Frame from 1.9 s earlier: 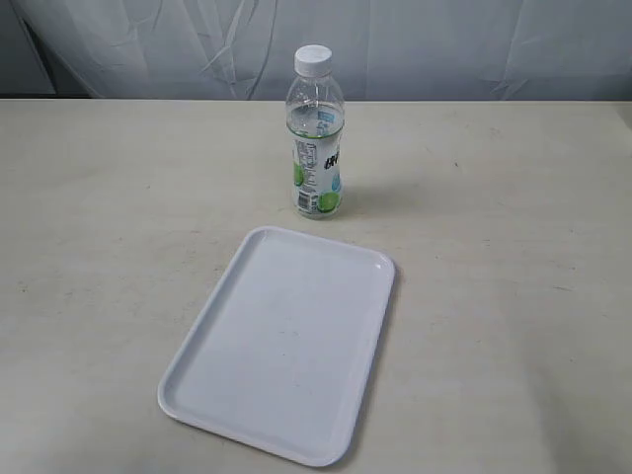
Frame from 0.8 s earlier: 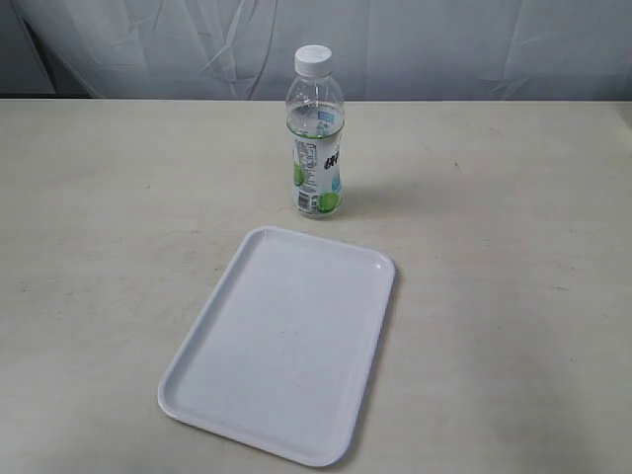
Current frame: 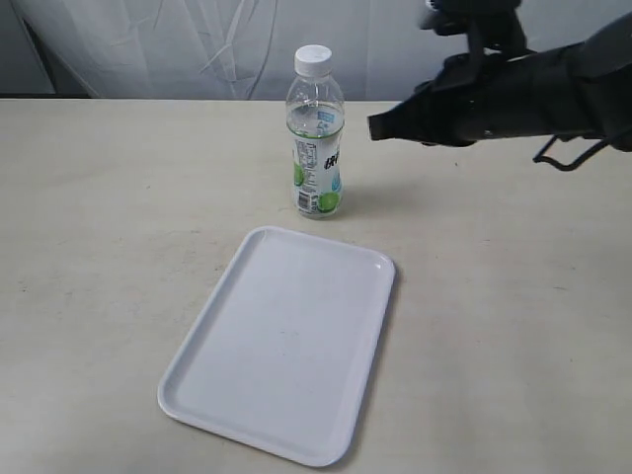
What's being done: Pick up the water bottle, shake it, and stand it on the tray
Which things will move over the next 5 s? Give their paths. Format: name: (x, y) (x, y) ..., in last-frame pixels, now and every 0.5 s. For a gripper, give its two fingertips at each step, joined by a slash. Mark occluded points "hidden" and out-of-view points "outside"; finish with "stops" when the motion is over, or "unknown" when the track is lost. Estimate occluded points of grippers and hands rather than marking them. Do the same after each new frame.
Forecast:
clear water bottle with white cap: (315, 136) (315, 136) (315, 136) (315, 136) (309, 138) (258, 105) (249, 107) (231, 194) (258, 164) (317, 139) (287, 181)
robot's right gripper: (395, 118)/(395, 118) (312, 141)/(383, 108) (294, 156)/(365, 122) (277, 158)/(346, 126) (284, 156)/(327, 137) (234, 119)/(283, 103) (224, 172)/(279, 145) (201, 212)/(263, 178) (233, 185)/(296, 147) (267, 161)/(335, 144) (258, 205)/(323, 181)

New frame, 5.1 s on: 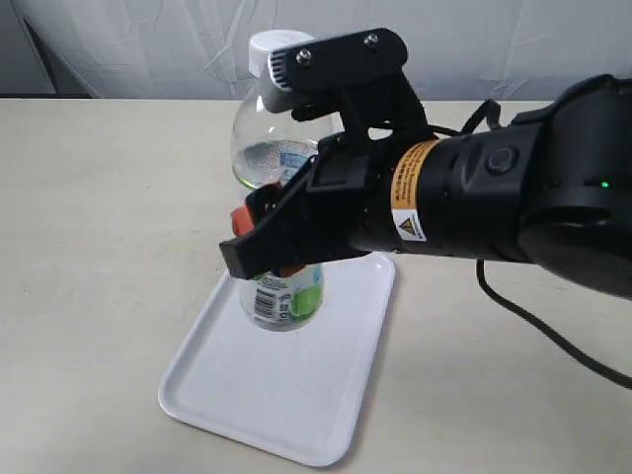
clear water bottle with white cap: (281, 190) (294, 173) (307, 157) (321, 130) (415, 230) (385, 181) (382, 151) (250, 209) (217, 223) (234, 215) (248, 203)
robot's right gripper: (241, 217)/(307, 184) (245, 115)/(325, 86) (248, 133)/(326, 102) (280, 159)/(353, 118) (337, 228)/(409, 191) (369, 152)/(452, 126) (301, 189)/(375, 151) (284, 211)/(344, 195) (179, 228)/(226, 206) (247, 167)/(305, 140) (173, 197)/(222, 177)

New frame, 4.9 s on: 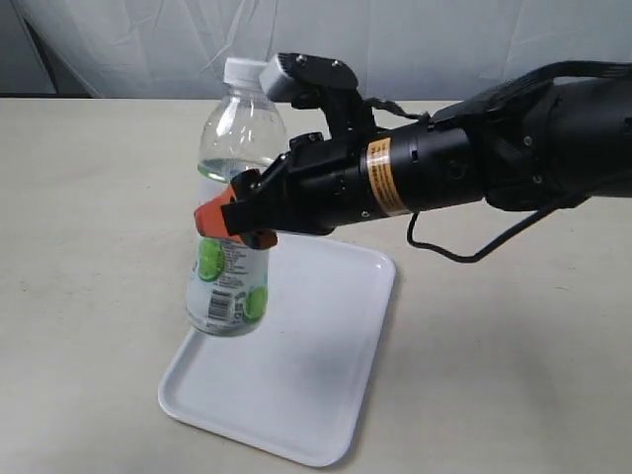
clear water bottle with white cap: (237, 201) (292, 211) (304, 231) (290, 241) (294, 242) stops
robot's right gripper: (193, 216)/(244, 199) (251, 225)/(295, 191) (283, 266)/(319, 222) (272, 272)/(307, 226) (257, 276)/(312, 219) (260, 313)/(323, 243) (329, 314)/(400, 244) (364, 346)/(452, 293) (440, 359)/(443, 357) (559, 234)/(559, 234) outside

